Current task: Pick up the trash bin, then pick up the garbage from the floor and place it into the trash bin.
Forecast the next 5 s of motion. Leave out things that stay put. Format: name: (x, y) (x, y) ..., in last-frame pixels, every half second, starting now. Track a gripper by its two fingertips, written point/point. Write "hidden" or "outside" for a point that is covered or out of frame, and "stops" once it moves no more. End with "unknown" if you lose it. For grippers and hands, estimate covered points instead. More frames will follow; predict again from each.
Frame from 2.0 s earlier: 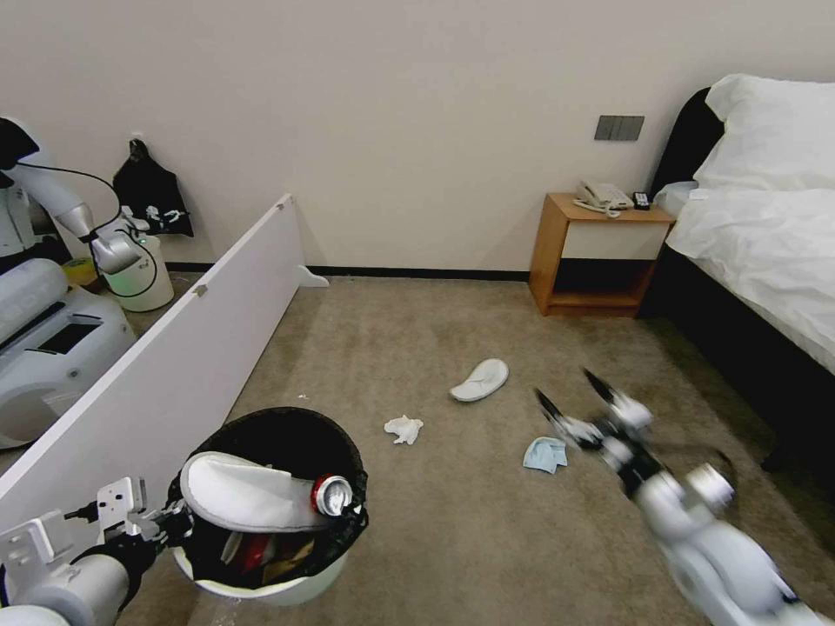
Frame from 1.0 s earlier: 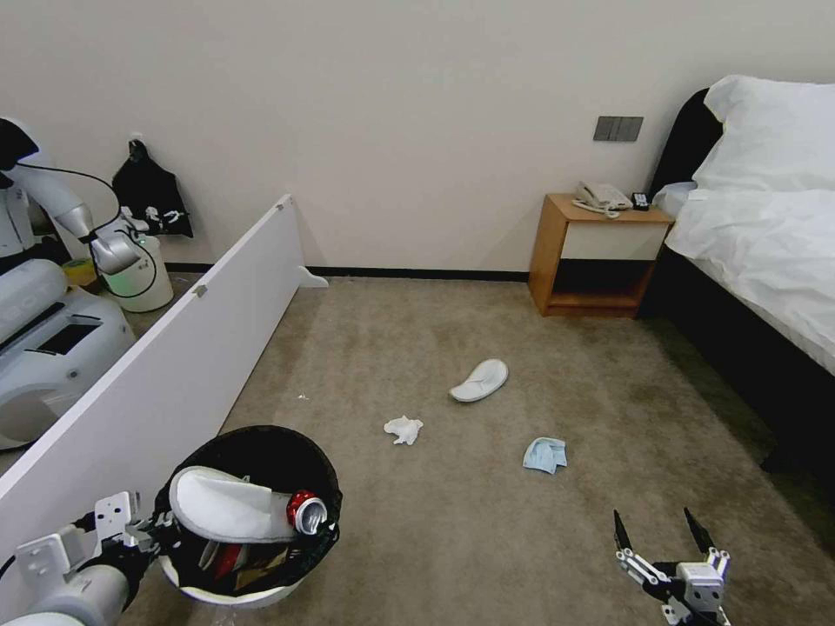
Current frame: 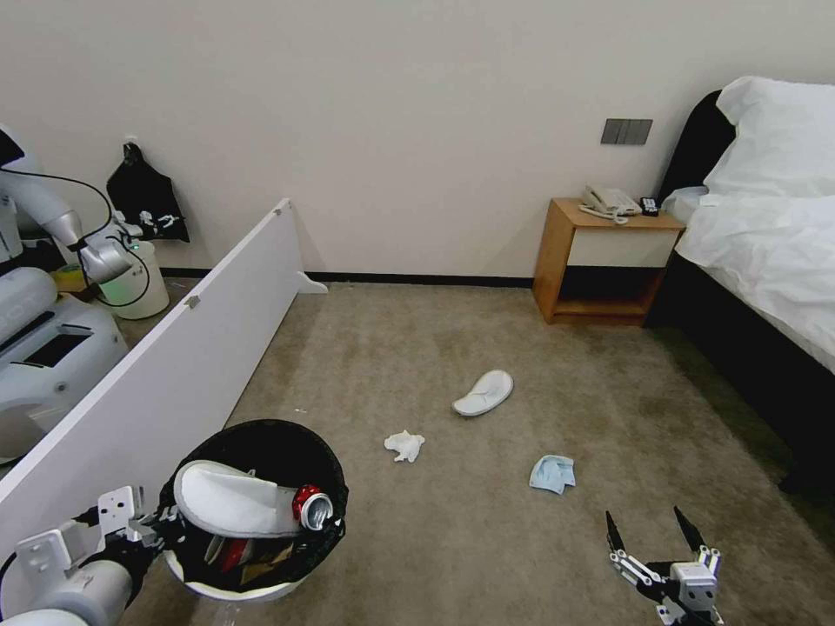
light blue face mask: (552, 473) (561, 502) (572, 533) (587, 574) (594, 592) (601, 610) (601, 610) (601, 610) (601, 610) (598, 608) (602, 592)
crumpled white tissue: (404, 446) (404, 470) (404, 497) (404, 530) (404, 545) (404, 561) stops
white slipper: (484, 394) (488, 412) (492, 432) (498, 457) (501, 468) (504, 479) stops
robot's right gripper: (678, 516)/(609, 519) (676, 515)/(608, 519) (673, 515)/(606, 519) (674, 514)/(606, 519) (682, 529)/(614, 534) (716, 608)/(651, 612) (675, 609)/(619, 612) (641, 596)/(591, 602) (639, 592)/(590, 598) (625, 597)/(585, 602) (609, 595)/(594, 596)

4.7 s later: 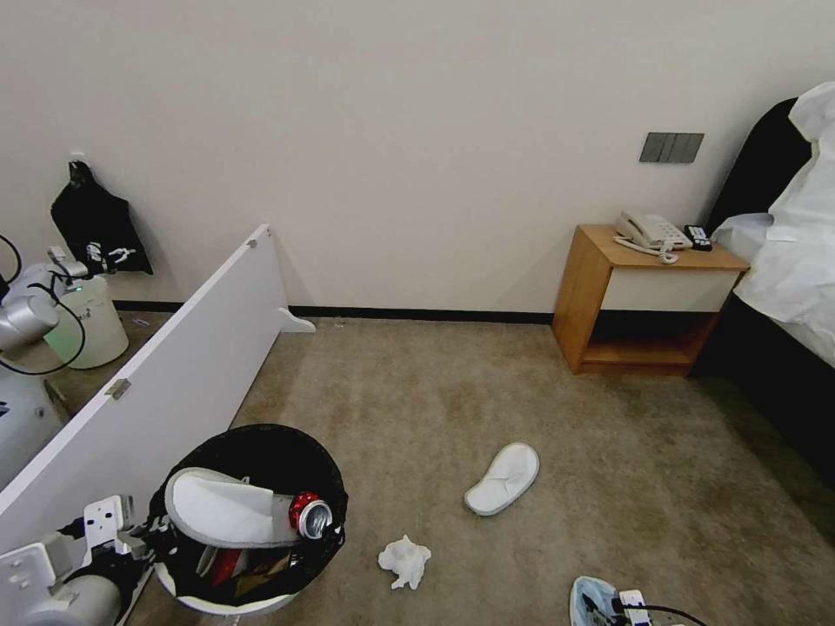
white trash bin with black liner: (248, 519) (251, 520) (259, 525) (269, 534) (272, 537) (273, 533) (273, 530) (274, 531) (273, 533) (261, 535) (240, 529)
light blue face mask: (595, 606) (606, 582) (601, 515) (510, 413) (353, 367) (269, 433) (267, 491) (277, 525) (286, 573) (264, 598) (247, 592)
white slipper: (235, 509) (238, 511) (246, 515) (256, 523) (259, 528) (260, 524) (260, 520) (261, 521) (260, 523) (248, 526) (225, 522)
red soda can: (311, 515) (313, 517) (321, 522) (331, 531) (334, 537) (336, 534) (336, 530) (337, 531) (336, 533) (324, 533) (305, 524)
robot's left gripper: (174, 510)/(176, 509) (174, 509)/(176, 508) (185, 511)/(187, 510) (195, 522)/(197, 521) (199, 526)/(200, 525) (200, 523)/(201, 522) (199, 516)/(201, 516) (202, 518)/(204, 517) (202, 520)/(204, 520) (186, 525)/(188, 524) (161, 524)/(162, 523)
robot's right gripper: (616, 598)/(587, 601) (606, 592)/(604, 593) (626, 522)/(626, 522) (517, 390)/(516, 391) (343, 347)/(343, 347) (264, 418)/(264, 419) (268, 478)/(268, 479) (288, 479)/(270, 511) (301, 461)/(267, 525) (346, 403)/(310, 451) (439, 393)/(399, 412)

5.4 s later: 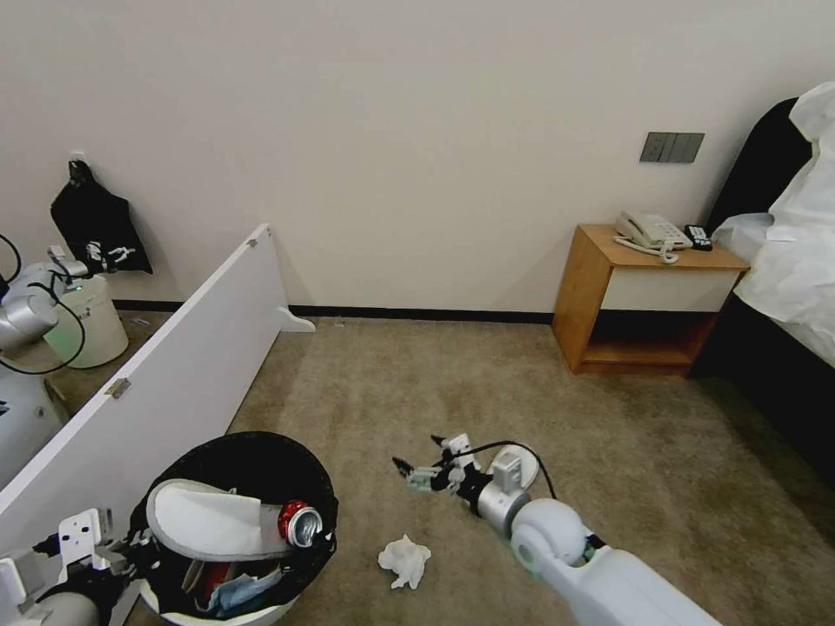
white trash bin with black liner: (235, 529) (240, 526) (244, 525) (245, 524) (244, 523) (245, 523) (245, 523) (245, 523) (248, 526) (260, 531) (261, 531)
light blue face mask: (241, 591) (248, 587) (252, 585) (252, 584) (252, 584) (253, 584) (253, 584) (253, 584) (256, 587) (265, 593) (265, 594)
crumpled white tissue: (404, 561) (404, 561) (404, 561) (404, 561) (404, 561) (405, 560) (407, 555) (409, 546) (414, 495) (355, 379) (247, 402)
white slipper: (219, 522) (226, 519) (229, 517) (230, 516) (230, 515) (232, 515) (232, 515) (232, 515) (235, 518) (247, 522) (247, 522)
red soda can: (300, 524) (307, 520) (310, 519) (311, 518) (311, 518) (312, 518) (312, 518) (312, 518) (314, 522) (324, 529) (324, 530)
robot's left gripper: (157, 524)/(159, 523) (165, 521)/(166, 520) (169, 517)/(171, 516) (167, 517)/(169, 517) (170, 516)/(171, 516) (171, 516)/(172, 515) (171, 516)/(173, 515) (170, 517)/(172, 516) (172, 519)/(174, 518) (188, 520)/(190, 519) (187, 521)/(188, 520)
robot's right gripper: (433, 443)/(394, 465) (399, 470)/(362, 499) (407, 498)/(372, 527) (413, 516)/(380, 548) (429, 535)/(395, 565) (431, 539)/(398, 568) (427, 542)/(406, 560) (421, 547)/(417, 551) (420, 516)/(420, 516) (371, 362)/(371, 362) (263, 383)/(263, 384)

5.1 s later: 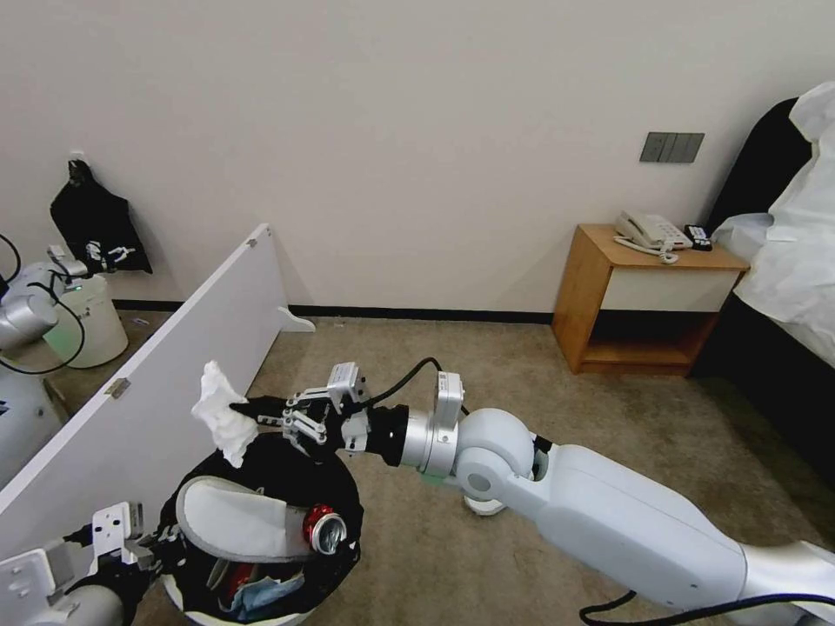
white trash bin with black liner: (261, 531) (258, 527) (262, 524) (265, 527) (268, 529) (269, 527) (263, 517) (262, 513) stops
light blue face mask: (265, 593) (264, 590) (269, 587) (271, 588) (273, 589) (274, 587) (269, 576) (267, 571) stops
crumpled white tissue: (224, 413) (257, 471) (266, 490) (285, 488) (304, 486) (310, 482) (307, 472) stops
white slipper: (247, 522) (245, 518) (249, 515) (252, 517) (254, 519) (254, 517) (250, 507) (250, 503) stops
red soda can: (324, 529) (324, 526) (327, 523) (330, 524) (332, 525) (334, 523) (327, 513) stops
robot's left gripper: (187, 521)/(188, 520) (185, 517)/(186, 516) (189, 513)/(191, 513) (197, 518)/(198, 517) (196, 518)/(198, 517) (196, 516)/(198, 515) (190, 508)/(191, 508) (188, 498)/(189, 497) (190, 499)/(192, 498) stops
robot's right gripper: (255, 390)/(255, 390) (270, 462)/(270, 462) (284, 478)/(278, 490) (294, 461)/(271, 508) (318, 429)/(286, 488) (323, 429)/(290, 486) (463, 361)/(421, 382) (650, 466)/(588, 467) (660, 514)/(594, 513) (640, 511)/(577, 511) (634, 511)/(573, 511)

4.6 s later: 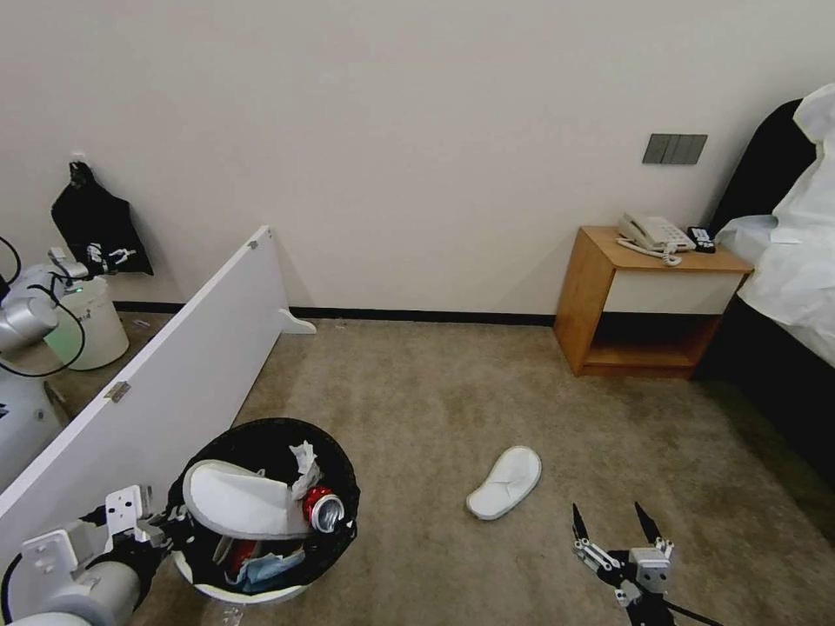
white trash bin with black liner: (262, 510) (264, 508) (265, 508) (265, 509) (265, 509) (264, 510) (260, 514) (257, 524) (253, 531) stops
light blue face mask: (266, 569) (268, 565) (269, 565) (269, 565) (269, 565) (268, 569) (264, 572) (261, 583) (257, 592) stops
crumpled white tissue: (305, 469) (308, 467) (308, 467) (308, 467) (308, 467) (307, 469) (303, 472) (300, 481) stops
white slipper: (505, 483) (506, 491) (508, 502) (511, 517) (515, 533) (517, 548) stops
white slipper: (250, 502) (253, 500) (253, 499) (253, 499) (253, 500) (251, 502) (247, 506) (243, 515) (240, 522) stops
red soda can: (324, 510) (325, 507) (326, 507) (326, 507) (326, 508) (325, 509) (322, 512) (319, 522) (316, 528) stops
robot's left gripper: (192, 499)/(194, 498) (195, 497)/(196, 496) (195, 498)/(197, 497) (195, 499)/(197, 498) (195, 498)/(196, 498) (194, 500)/(195, 500) (189, 504)/(190, 503) (184, 513)/(185, 513) (179, 521)/(180, 520) stops
robot's right gripper: (637, 511)/(575, 511) (633, 512)/(572, 512) (632, 513)/(571, 513) (630, 515)/(569, 516) (628, 515)/(567, 516) (620, 521)/(561, 519) (615, 569)/(562, 553) (580, 567)/(535, 548) (562, 561)/(521, 541) (543, 545)/(511, 528) (541, 546)/(530, 539)

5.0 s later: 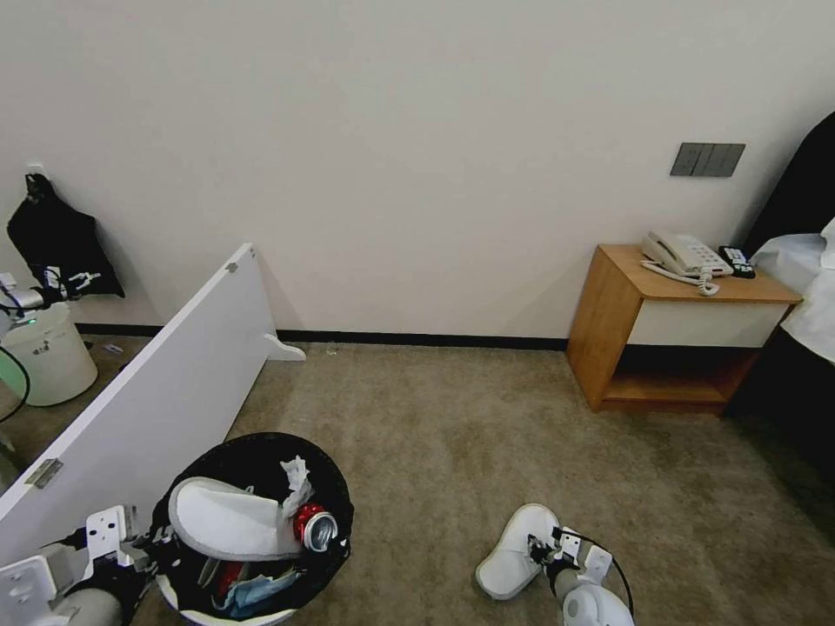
white trash bin with black liner: (252, 529) (257, 536) (263, 543) (268, 548) (273, 552) (274, 548) (277, 545) (275, 548) (274, 550) (272, 542) (269, 532)
light blue face mask: (257, 591) (262, 598) (267, 606) (272, 612) (277, 614) (278, 612) (280, 609) (279, 612) (278, 614) (273, 607) (267, 598)
crumpled white tissue: (296, 485) (302, 492) (308, 499) (314, 505) (318, 507) (320, 503) (321, 501) (321, 505) (322, 508) (321, 502) (320, 494)
white slipper: (518, 552) (486, 468) (454, 384) (398, 320) (247, 335) (227, 434) (245, 499) (257, 524) (261, 528) (260, 520) (257, 509)
white slipper: (239, 520) (244, 528) (250, 535) (256, 541) (261, 543) (262, 539) (265, 536) (266, 545) (265, 546) (262, 537) (257, 526)
red soda can: (314, 527) (320, 535) (326, 544) (331, 551) (335, 553) (338, 549) (342, 548) (341, 553) (341, 556) (337, 547) (333, 534)
robot's left gripper: (177, 520)/(179, 519) (180, 518)/(181, 517) (186, 527)/(187, 526) (195, 538)/(196, 538) (199, 538)/(201, 537) (201, 532)/(202, 532) (203, 530)/(205, 529) (203, 532)/(205, 531) (203, 533)/(205, 533) (201, 532)/(203, 532) (199, 523)/(201, 522)
robot's right gripper: (541, 546)/(530, 539) (545, 540)/(544, 539) (520, 413)/(520, 413) (407, 271)/(407, 271) (273, 312)/(273, 312) (236, 412)/(236, 412) (248, 477)/(248, 478) (257, 498)/(256, 498) (273, 488)/(266, 510) (286, 452)/(270, 512) (352, 372)/(325, 428)

